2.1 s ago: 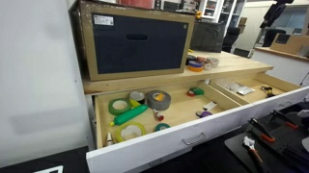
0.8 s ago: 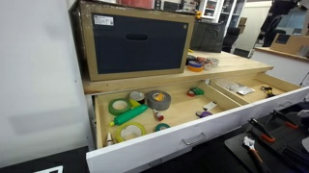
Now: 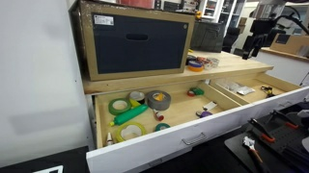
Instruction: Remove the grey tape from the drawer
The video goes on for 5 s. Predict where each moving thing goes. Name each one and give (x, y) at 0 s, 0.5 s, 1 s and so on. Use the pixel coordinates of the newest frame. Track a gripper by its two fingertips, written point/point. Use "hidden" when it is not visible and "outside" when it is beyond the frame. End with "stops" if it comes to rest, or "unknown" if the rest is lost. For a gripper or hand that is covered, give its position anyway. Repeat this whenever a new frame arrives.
gripper: (252, 57)/(244, 59) (245, 68)/(234, 70) (238, 75)/(226, 77) (231, 81)/(217, 80) (231, 81)/(217, 81) (224, 85)/(209, 85) (208, 91)/(193, 91) (194, 93)/(179, 91) (184, 95)/(169, 93) (177, 96)/(163, 93) (176, 101)/(161, 99)

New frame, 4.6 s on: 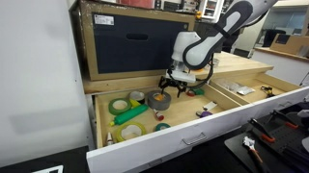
grey tape roll: (159, 100) (159, 100) (159, 101) (160, 104) (167, 105) (179, 99) (189, 90) (199, 86) (206, 79) (211, 74) (215, 69)
gripper: (177, 96)/(162, 94) (176, 103)/(162, 100) (171, 103)/(163, 102) (171, 103)/(165, 103) (180, 107)/(174, 107) (191, 97)/(185, 97) (202, 90)/(196, 90) (211, 88)/(205, 88) (218, 82)/(212, 80) (221, 77)/(215, 75) (226, 72)/(220, 70)

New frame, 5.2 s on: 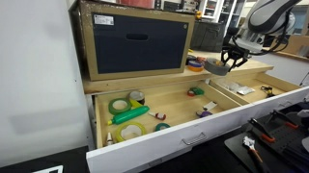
grey tape roll: (217, 67) (219, 65) (222, 63) (233, 50) (234, 48) (233, 48) (231, 48) (233, 51) (229, 50) (225, 49) (220, 49)
gripper: (228, 71)/(222, 69) (233, 67)/(227, 65) (233, 68)/(227, 65) (241, 56)/(236, 53) (247, 51)/(243, 48) (239, 51)/(236, 49) (239, 52)/(236, 50) (240, 55)/(237, 53) (236, 54)/(233, 53) (232, 52)/(229, 51) (227, 54)/(224, 53)

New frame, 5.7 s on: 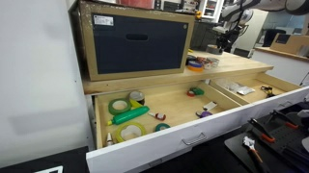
grey tape roll: (214, 49) (211, 51) (208, 53) (205, 54) (203, 56) stops
gripper: (220, 53)/(217, 51) (214, 54)/(211, 52) (214, 57)/(211, 55) (211, 58)/(209, 57) (208, 59)/(206, 57) (207, 52)/(202, 46) (208, 36)/(202, 30) (216, 26)/(207, 20) (226, 32)/(214, 28) (225, 41)/(214, 38) (224, 52)/(213, 49)

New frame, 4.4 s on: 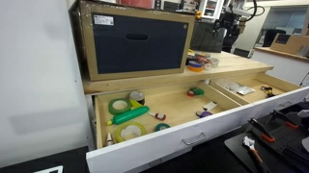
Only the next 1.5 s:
gripper: (225, 39)/(214, 36) (224, 50)/(213, 47) (231, 62)/(219, 60) (240, 63)/(228, 63)

